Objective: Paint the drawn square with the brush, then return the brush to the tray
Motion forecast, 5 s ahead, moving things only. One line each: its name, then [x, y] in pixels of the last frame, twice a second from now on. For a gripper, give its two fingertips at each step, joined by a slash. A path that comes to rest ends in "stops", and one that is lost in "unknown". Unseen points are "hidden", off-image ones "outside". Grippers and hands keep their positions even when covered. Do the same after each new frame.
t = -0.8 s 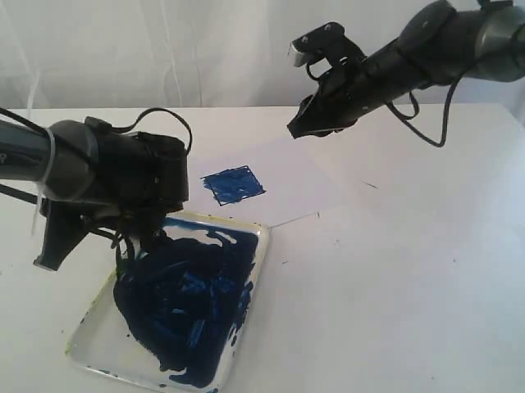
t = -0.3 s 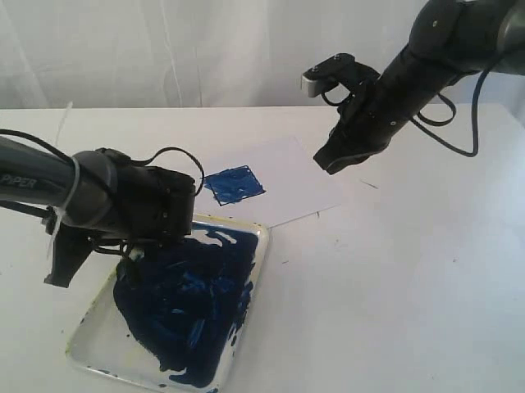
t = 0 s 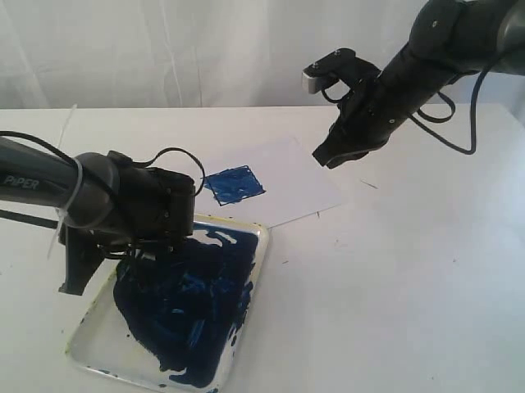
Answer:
black paintbrush: [101, 235] [102, 245] [103, 255] [103, 261] stops
robot's left gripper: [70, 222]/[65, 238] [82, 236]/[77, 252] [90, 240]/[80, 265] [80, 216]/[77, 230] [61, 248]/[63, 250] [39, 240]/[42, 240] outside outside outside outside outside
robot's right gripper: [327, 162]/[327, 162] [327, 162]/[327, 162] [327, 162]/[327, 162] [327, 159]/[327, 159] [364, 165]/[364, 165] [379, 197]/[379, 197] [426, 209]/[426, 209] [462, 212]/[462, 212] outside outside outside

